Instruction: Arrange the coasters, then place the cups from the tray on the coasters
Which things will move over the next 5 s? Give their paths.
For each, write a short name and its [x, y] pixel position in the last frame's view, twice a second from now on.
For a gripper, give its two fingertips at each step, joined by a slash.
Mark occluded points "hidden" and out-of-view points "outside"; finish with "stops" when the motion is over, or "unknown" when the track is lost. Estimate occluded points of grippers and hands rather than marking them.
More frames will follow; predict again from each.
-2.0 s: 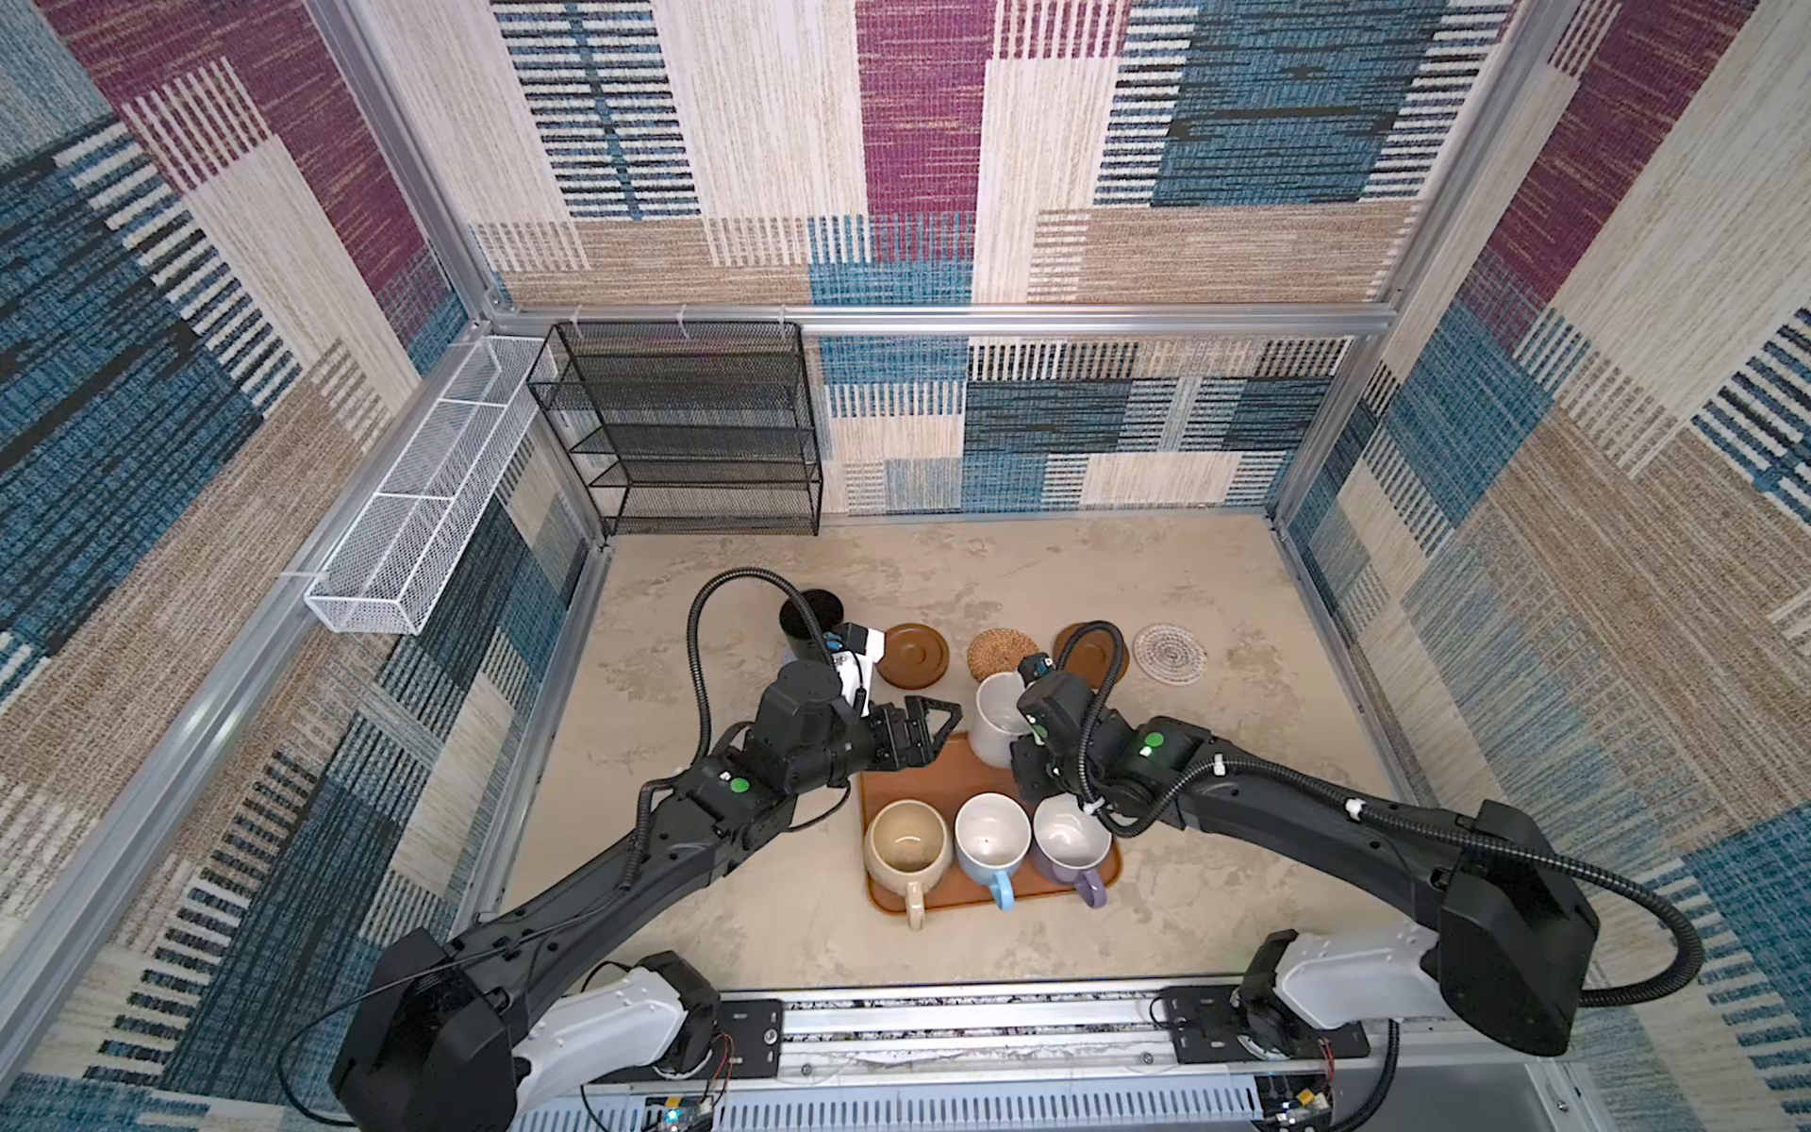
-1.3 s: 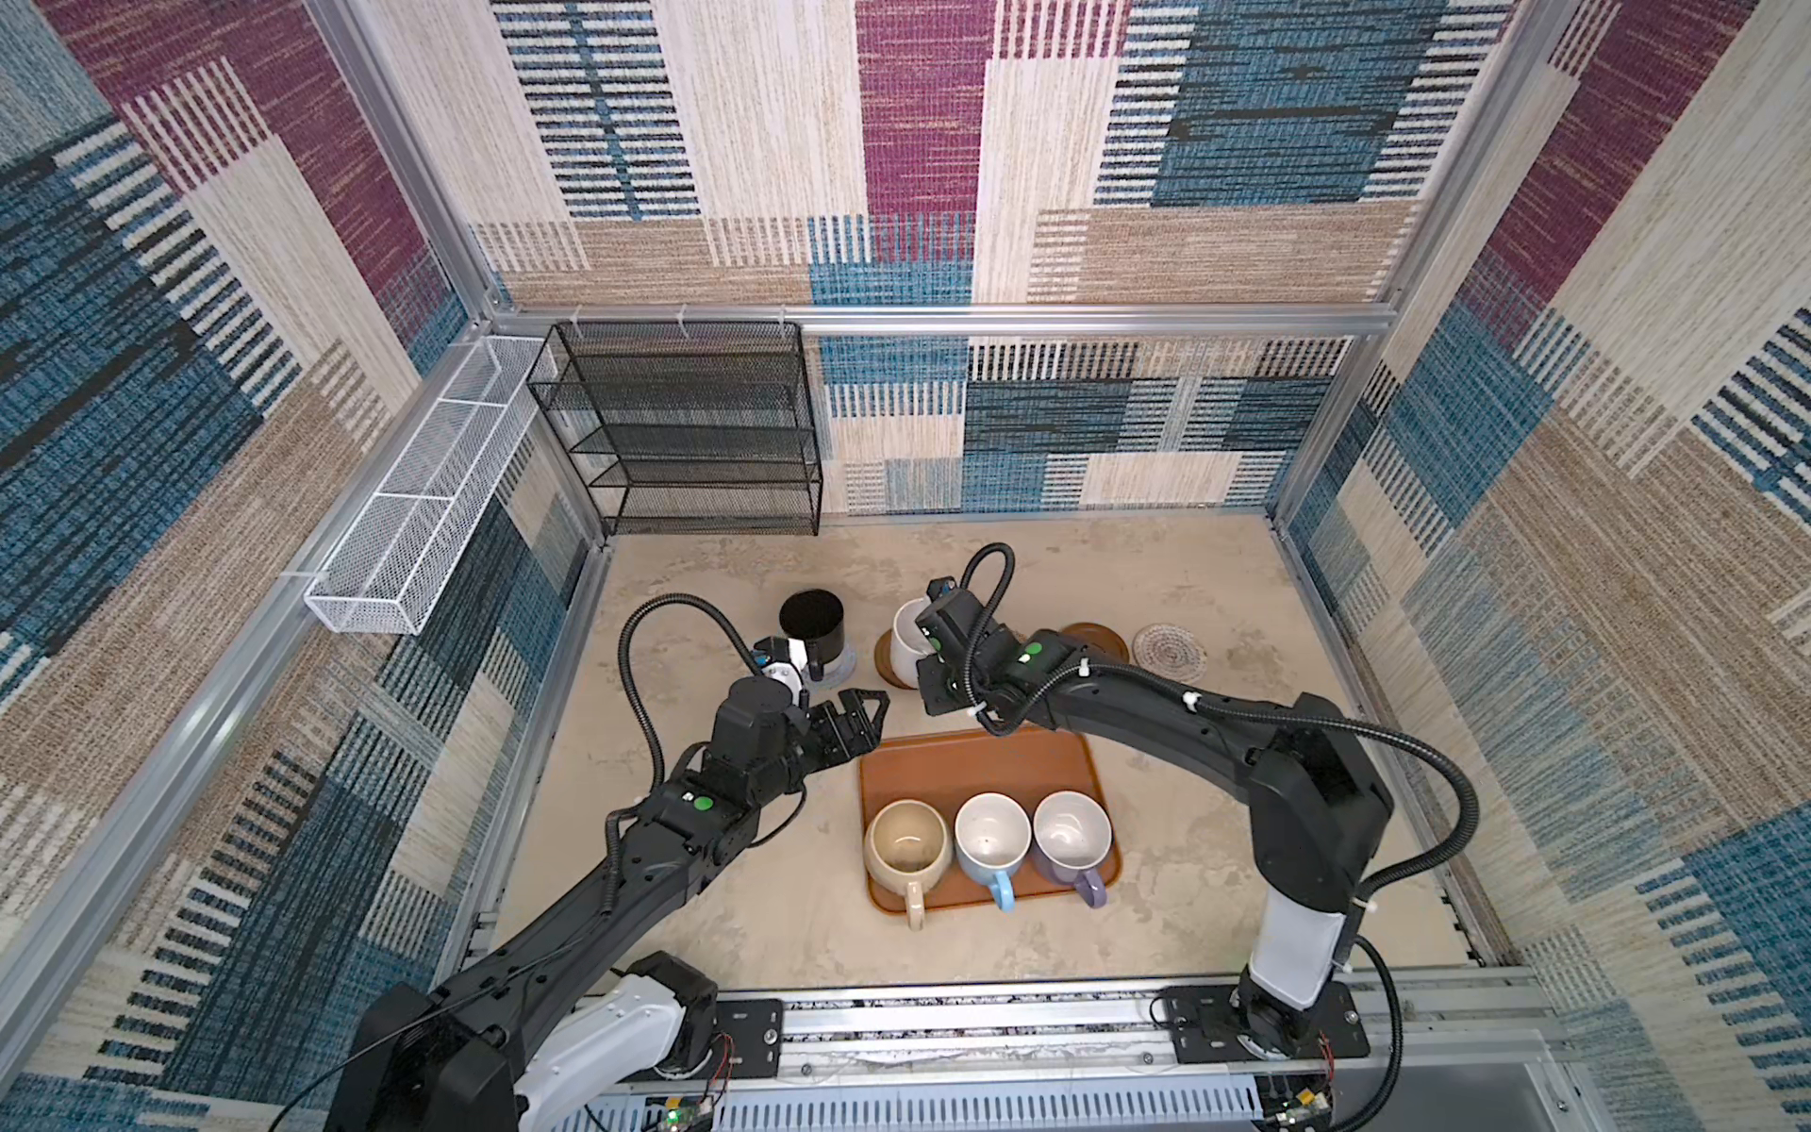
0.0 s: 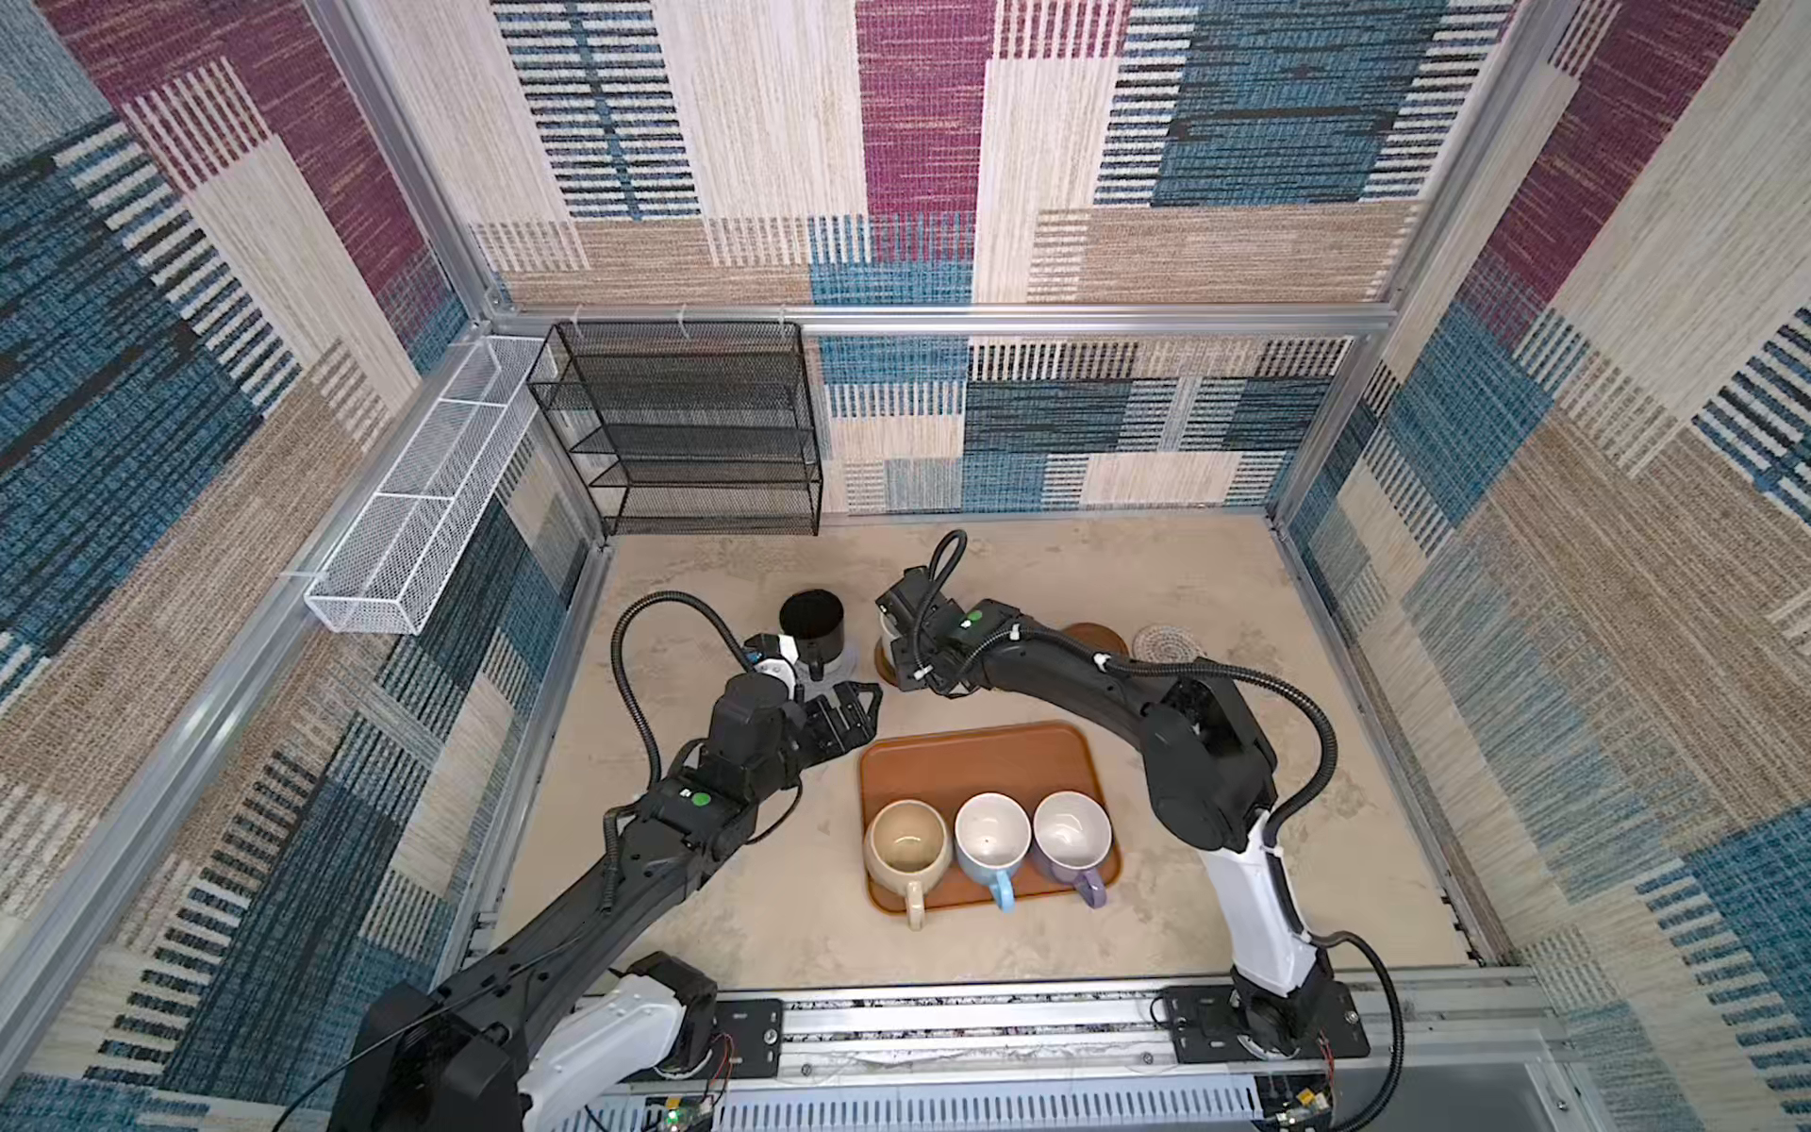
beige mug: [905, 852] [905, 852] [905, 852] [905, 852] [905, 852] [905, 852] [905, 852] [914, 846] [919, 841] [915, 824] [908, 782]
robot's left gripper: [820, 712]/[878, 690] [817, 713]/[875, 691] [815, 718]/[874, 695] [826, 719]/[886, 704] [858, 789]/[927, 793] [855, 848]/[932, 865] [871, 880]/[926, 897] [893, 889]/[920, 899] [899, 887]/[911, 891] [894, 867]/[907, 871] [885, 831]/[899, 834]
robot's right gripper: [908, 663]/[938, 657] [900, 667]/[930, 661] [896, 668]/[926, 662] [904, 679]/[973, 665] [977, 706]/[1043, 693] [1005, 724]/[1067, 706] [1012, 739]/[1073, 722] [1013, 752]/[1070, 734] [1014, 758]/[1070, 738] [996, 756]/[1049, 734] [1000, 738]/[1048, 711]

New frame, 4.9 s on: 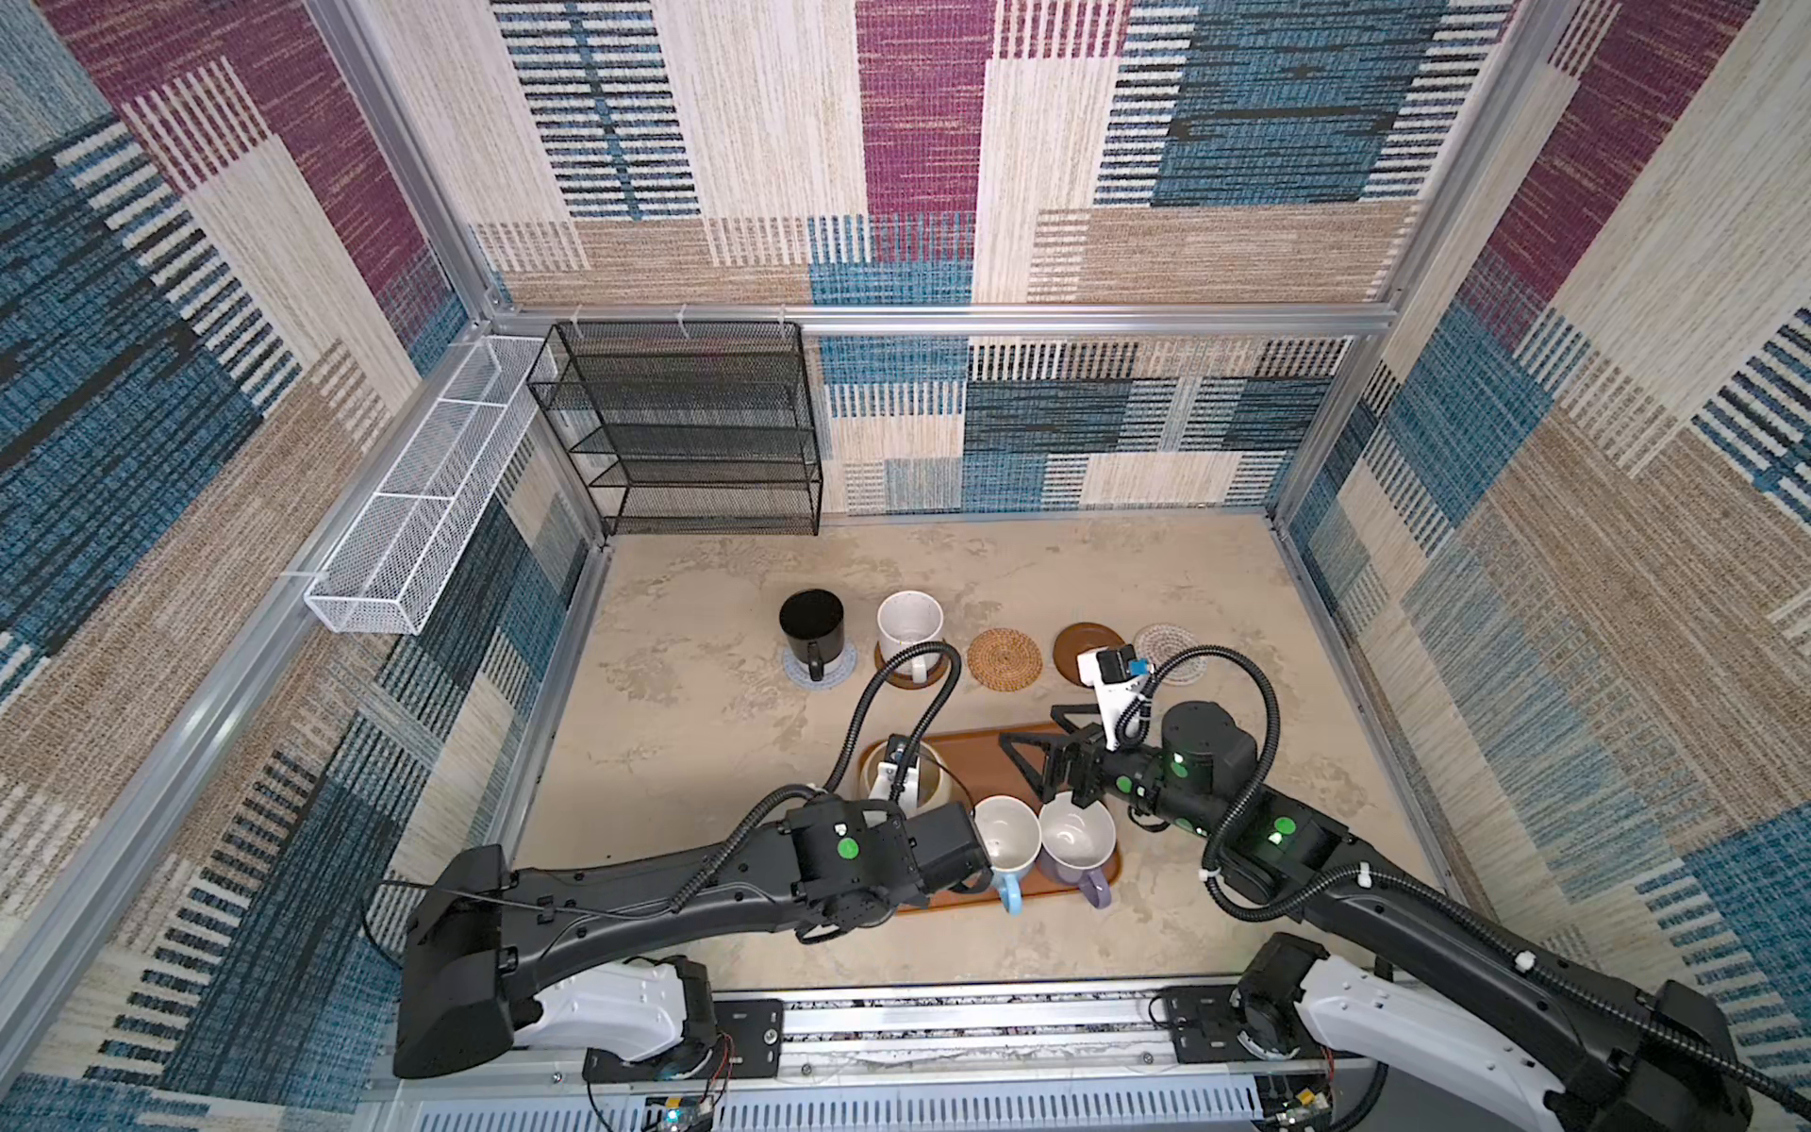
beige mug: [905, 792] [925, 717] [1007, 648] hidden hidden hidden hidden hidden hidden [1005, 648] [1005, 648]
robot's left gripper: [887, 839]/[901, 842] [908, 765]/[922, 769] [971, 689]/[984, 691] [999, 670]/[1011, 671] [997, 675]/[1009, 676] [1001, 680]/[1012, 681] [998, 682]/[1022, 683] [1008, 689]/[1031, 689] [976, 688]/[1047, 688] [935, 712]/[1009, 712] [901, 741]/[972, 744]
robot's right gripper: [1001, 738]/[1050, 713] [1000, 706]/[1047, 681] [1063, 662]/[1111, 658] [1079, 670]/[1128, 673] [1081, 672]/[1132, 678] [1080, 674]/[1131, 681] [1080, 674]/[1131, 681] [1080, 674]/[1131, 681] [1084, 677]/[1133, 679] [1063, 683]/[1112, 680] [1018, 743]/[1076, 731]

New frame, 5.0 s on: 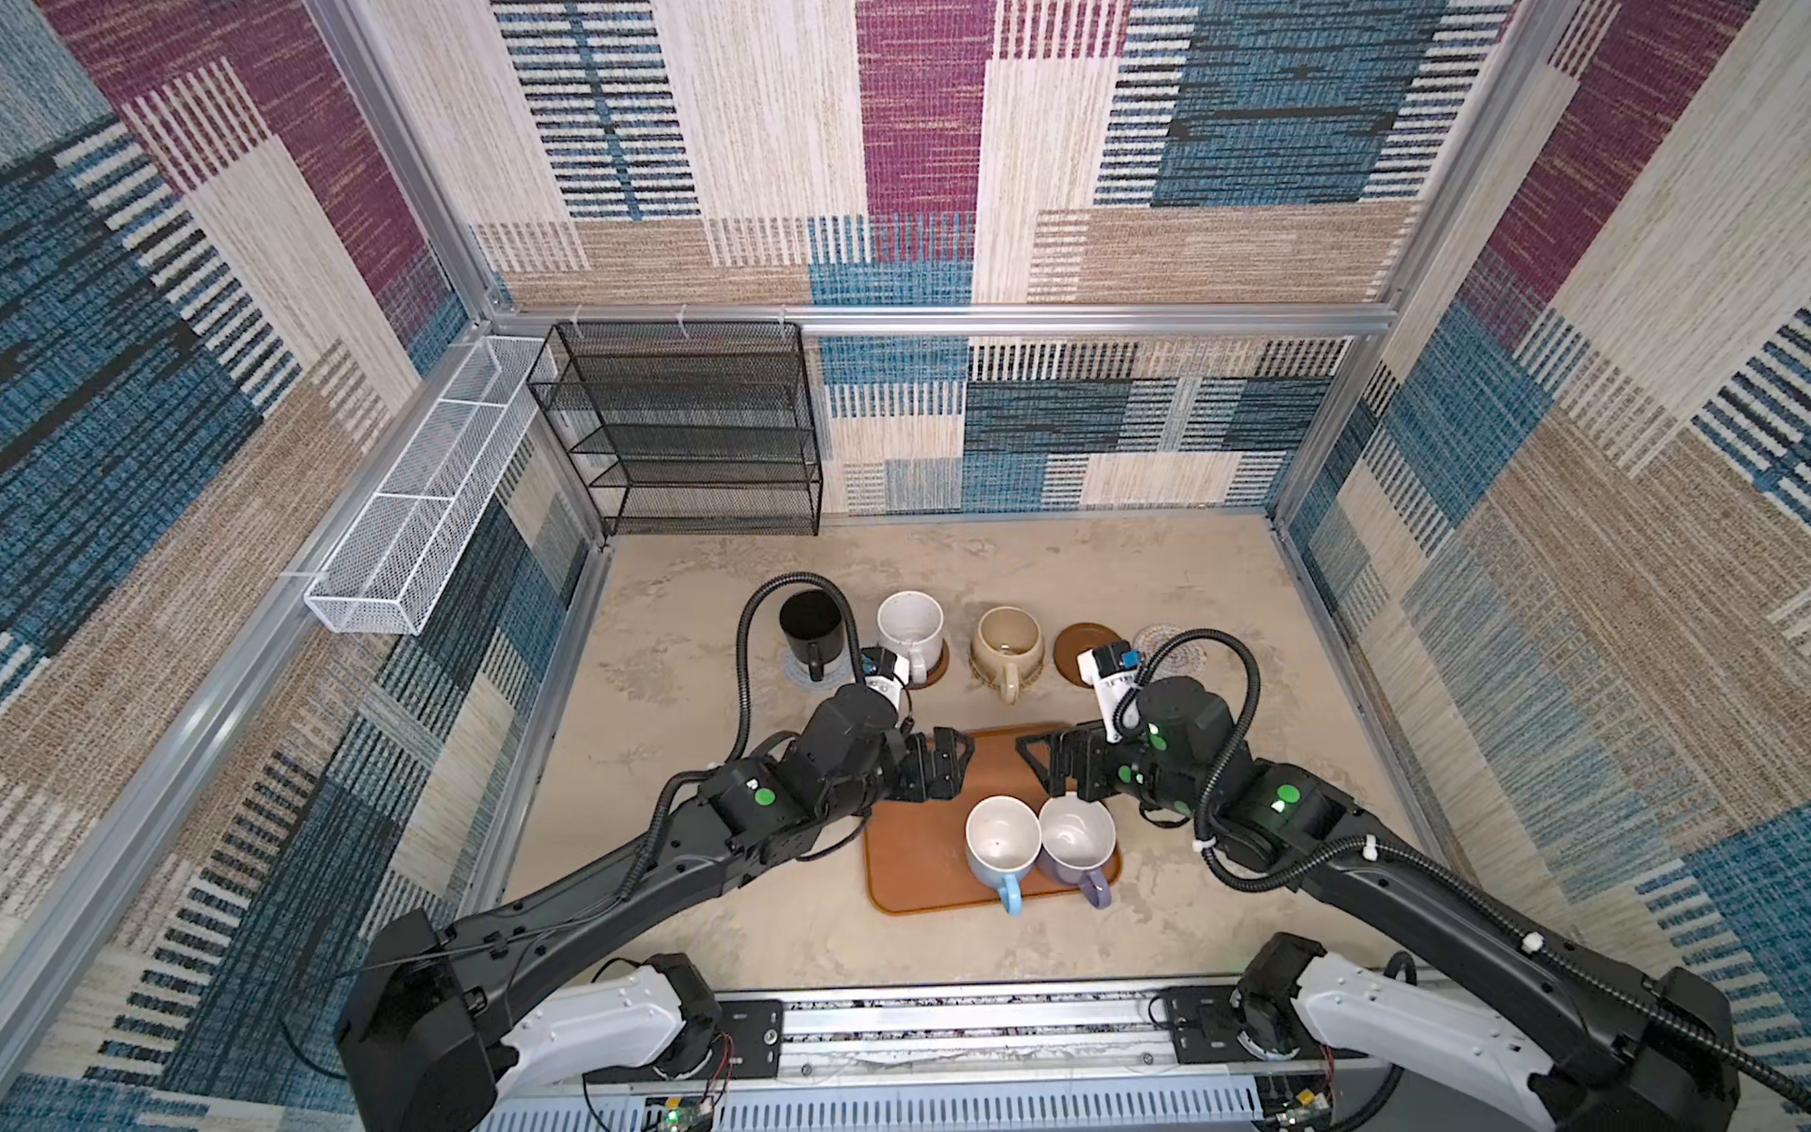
light blue mug: [1002, 846] [1002, 846] [998, 842] [988, 831] [975, 815] [989, 777] [1029, 704] [1069, 643] [1109, 614] [1101, 628] [1101, 628]
robot's left gripper: [901, 741]/[972, 744] [906, 754]/[970, 757] [900, 754]/[962, 753] [886, 756]/[946, 751] [880, 755]/[941, 749] [886, 754]/[944, 749] [915, 738]/[969, 734] [979, 689]/[1035, 684] [1015, 646]/[1080, 643] [1004, 642]/[1071, 639] [997, 640]/[1064, 640]
robot's right gripper: [1018, 743]/[1076, 731] [993, 860]/[1047, 837] [992, 887]/[1032, 871] [988, 871]/[1014, 862] [982, 858]/[993, 854] [981, 828]/[993, 823] [1015, 751]/[1026, 748] [1085, 674]/[1097, 674] [1107, 647]/[1118, 648] stops

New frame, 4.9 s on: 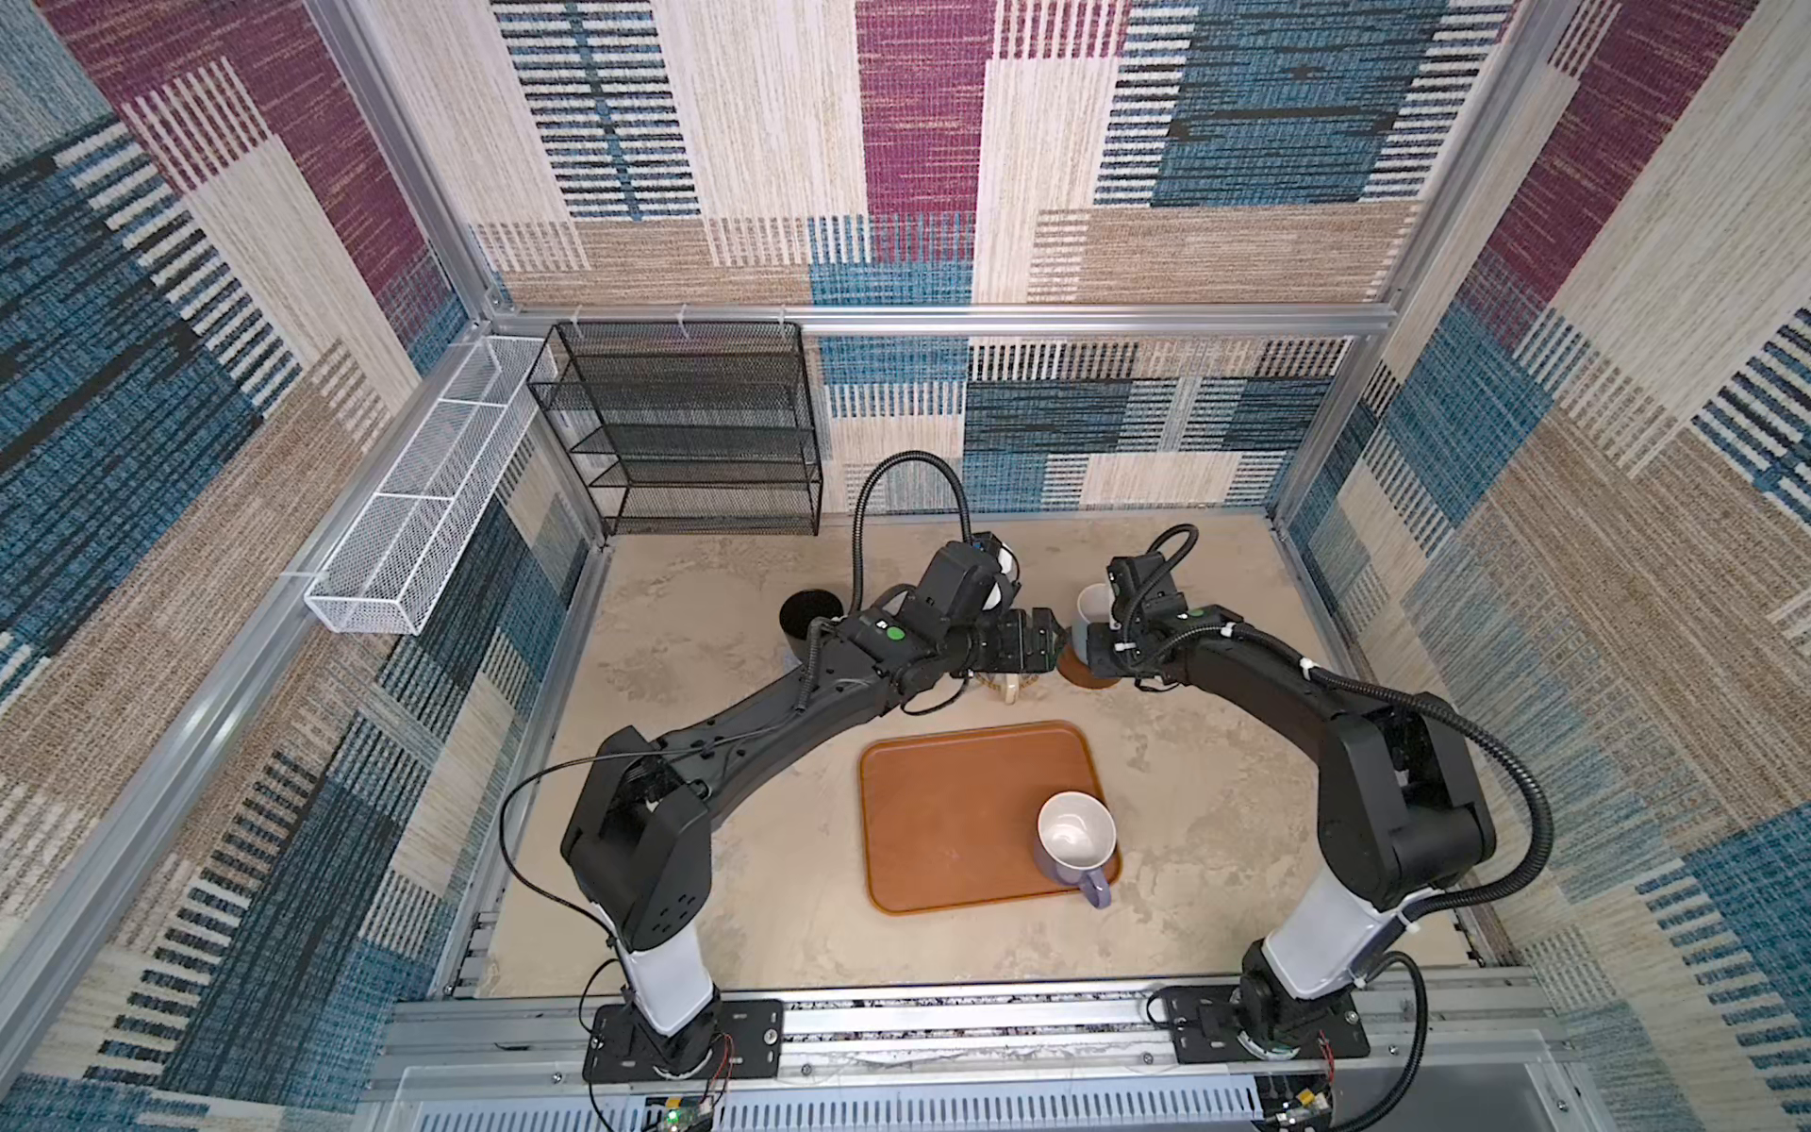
purple mug: [1075, 843] [1075, 843] [1075, 843] [1075, 843] [1075, 843] [1075, 843] [1071, 838] [1067, 833] [1063, 828] [1057, 819] [1053, 796]
robot's left gripper: [998, 639]/[1066, 639] [997, 647]/[1065, 646] [994, 653]/[1062, 653] [970, 686]/[1036, 691] [961, 740]/[1022, 752] [959, 760]/[1017, 775] [962, 759]/[1019, 776] [961, 769]/[1017, 778] [968, 775]/[1023, 779] [967, 774]/[1021, 778] [954, 769]/[1008, 771]
robot's right gripper: [1102, 652]/[1112, 652] [1093, 660]/[1119, 659] [1095, 649]/[1135, 649] [1094, 674]/[1165, 676] [1076, 729]/[1141, 732] [1049, 821]/[1117, 816] [1056, 878]/[1125, 869] [1057, 887]/[1097, 880] [1054, 878]/[1079, 874] [1058, 867]/[1070, 865] [1051, 851]/[1064, 849]

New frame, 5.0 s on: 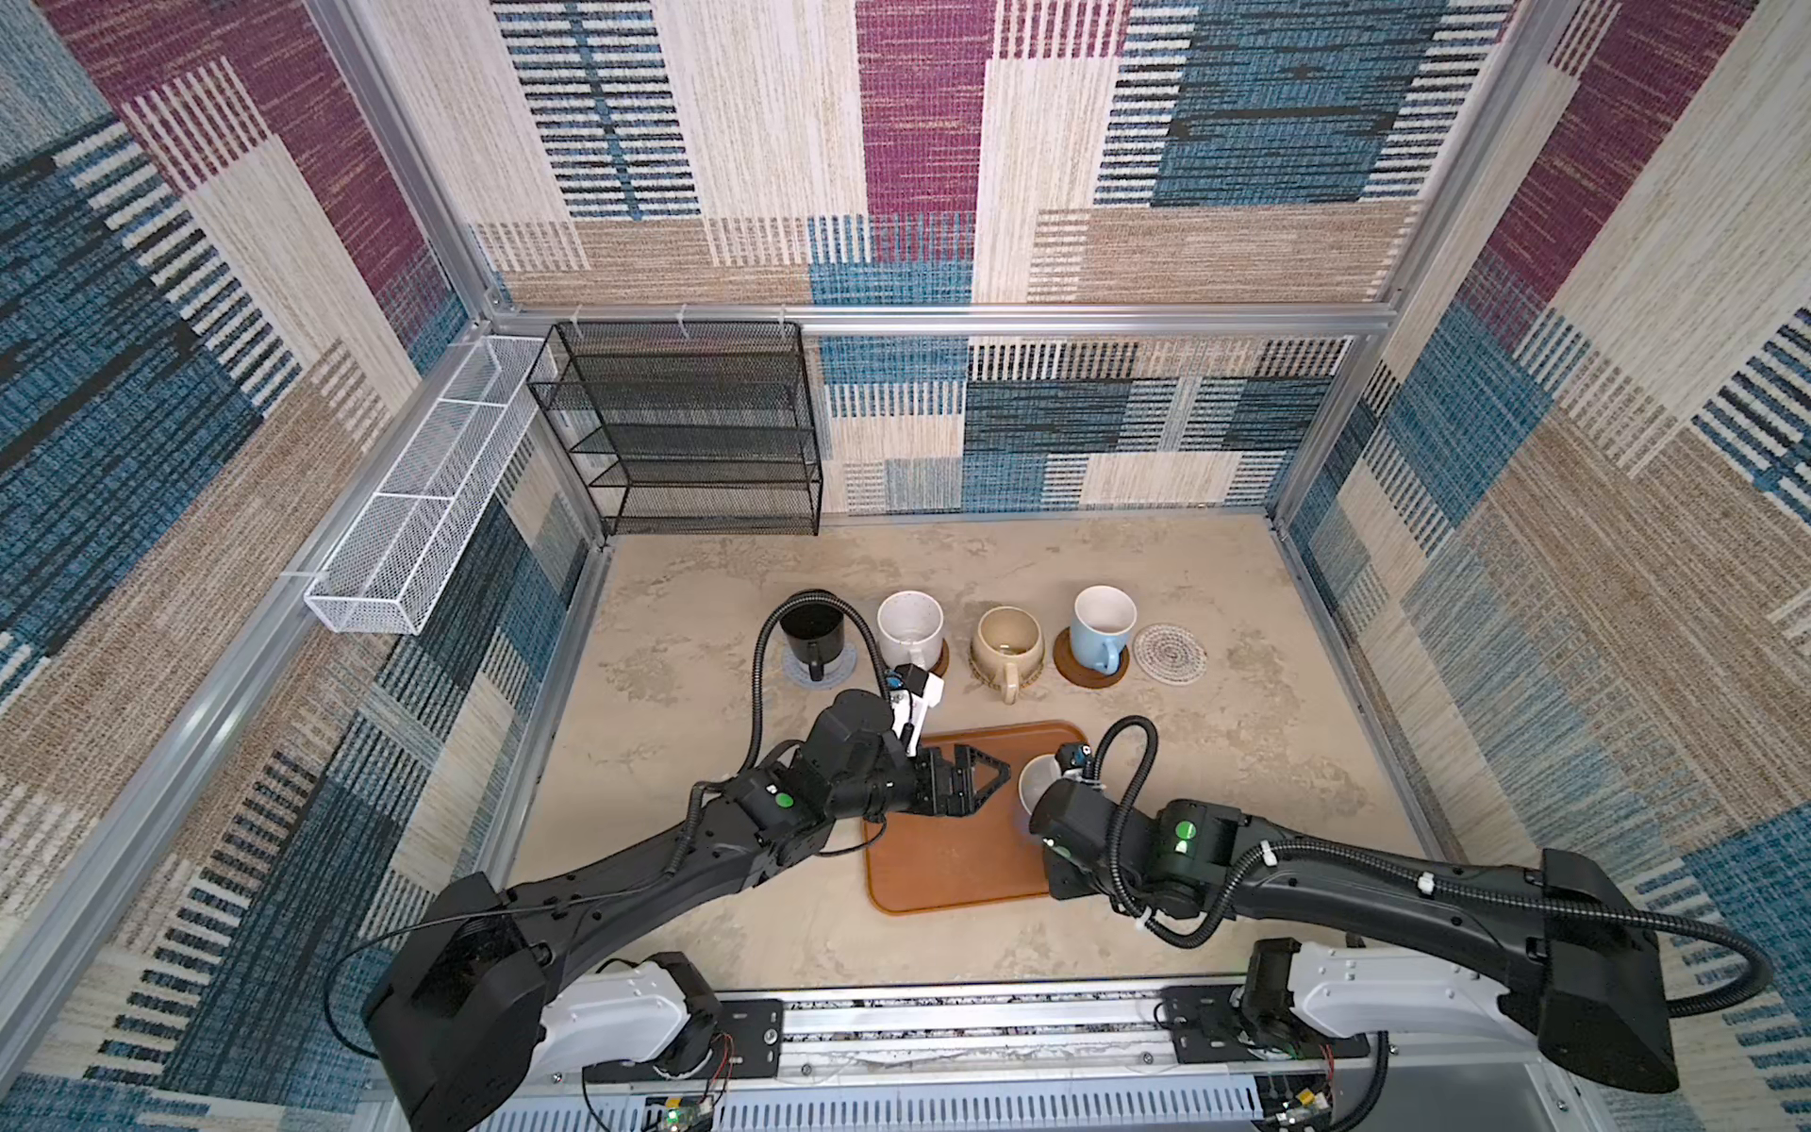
purple mug: [1053, 801] [1055, 724] [1087, 626] [1169, 588] [1181, 608] [1182, 624] [1181, 631] stops
robot's left gripper: [954, 770]/[1008, 773] [961, 727]/[1006, 727] [981, 680]/[1031, 681] [1030, 649]/[1085, 647] [1082, 673]/[1140, 673] [1073, 691]/[1132, 692] [1071, 694]/[1129, 695] [1066, 698]/[1124, 700] [1064, 695]/[1122, 697] [1063, 693]/[1121, 696] [997, 670]/[1065, 682]
robot's right gripper: [1052, 854]/[1065, 852] [1049, 777]/[1062, 775] [1088, 670]/[1102, 669] [1163, 625]/[1177, 626] [1187, 647]/[1200, 649] [1181, 664]/[1193, 665] [1178, 666]/[1191, 667] [1175, 667]/[1187, 668] [1169, 668]/[1192, 670] [1180, 666]/[1203, 669] [1178, 619]/[1254, 637]

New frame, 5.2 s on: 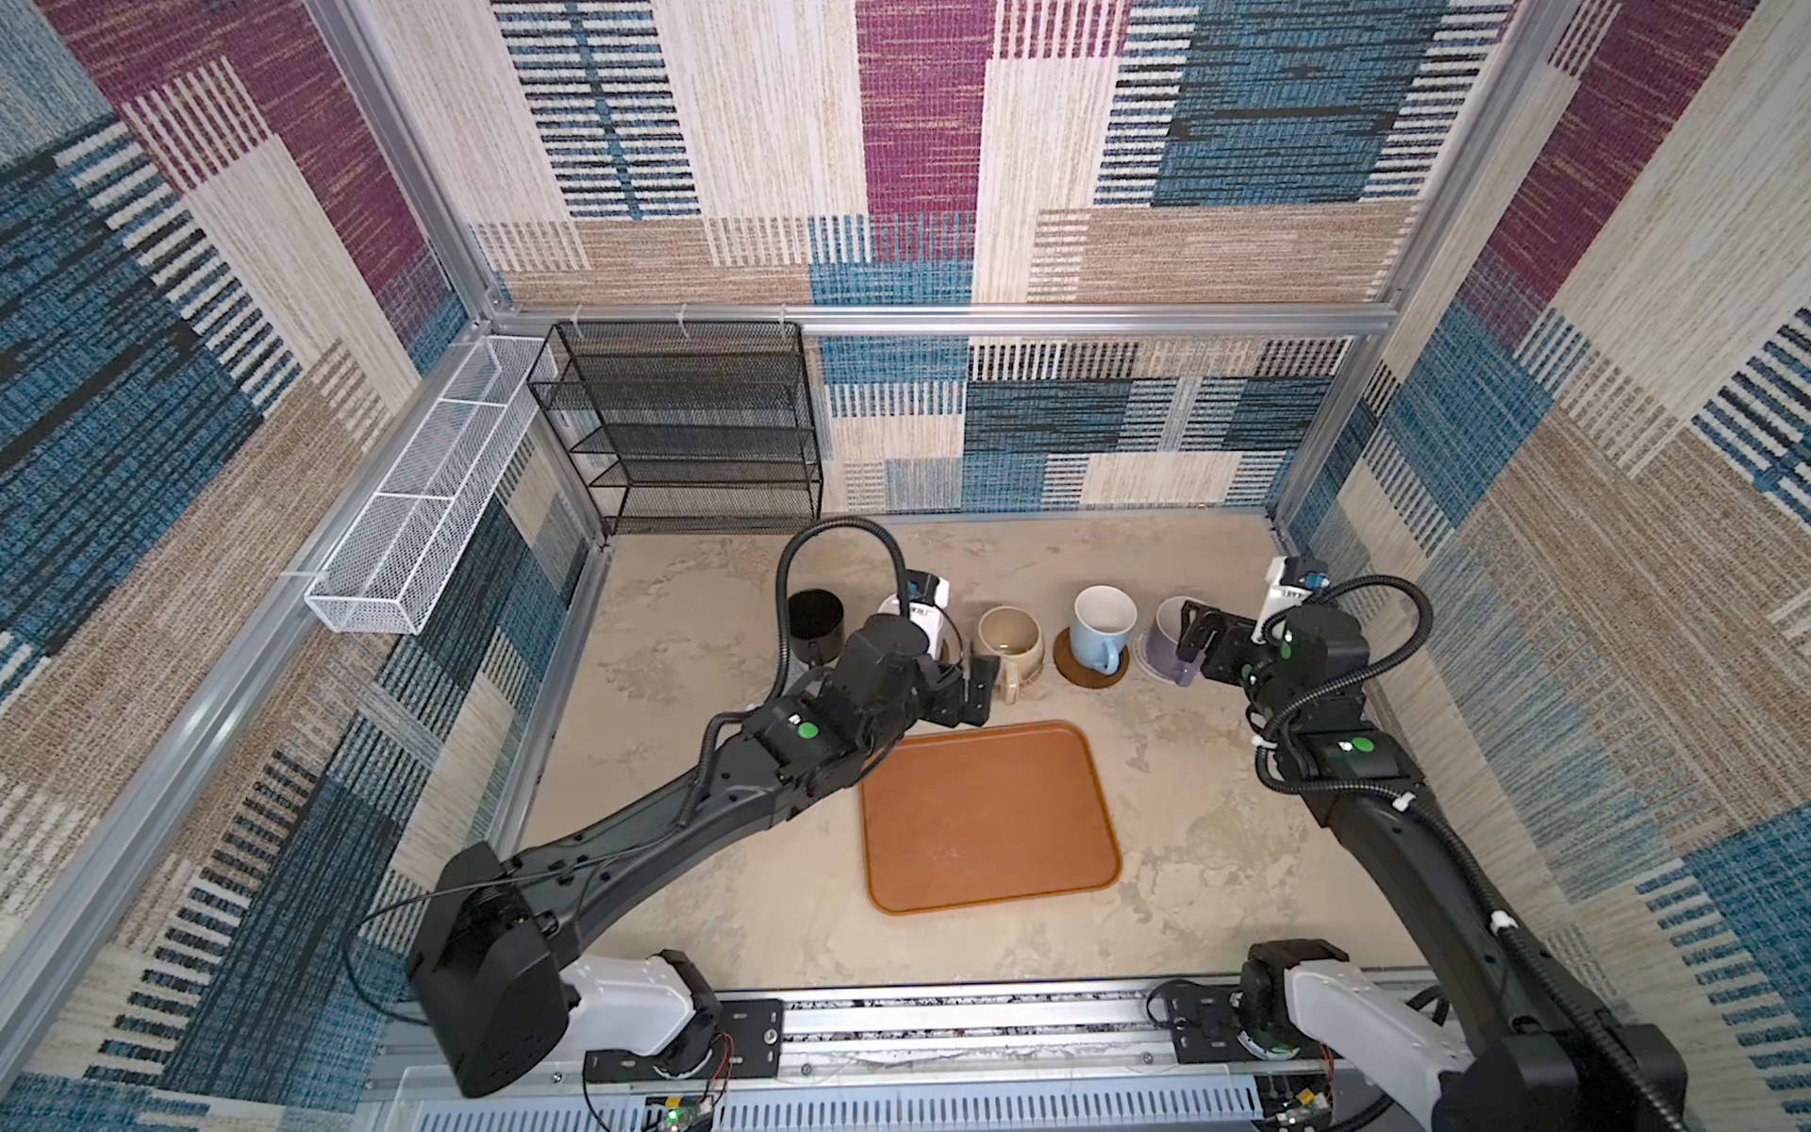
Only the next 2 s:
robot's left gripper: [922, 645]/[998, 663] [750, 653]/[832, 664] [664, 682]/[740, 676] stops
robot's right gripper: [1187, 606]/[1261, 625] [1174, 677]/[1249, 685] [1171, 671]/[1248, 673] [1164, 665]/[1236, 666] [1164, 661]/[1236, 661]

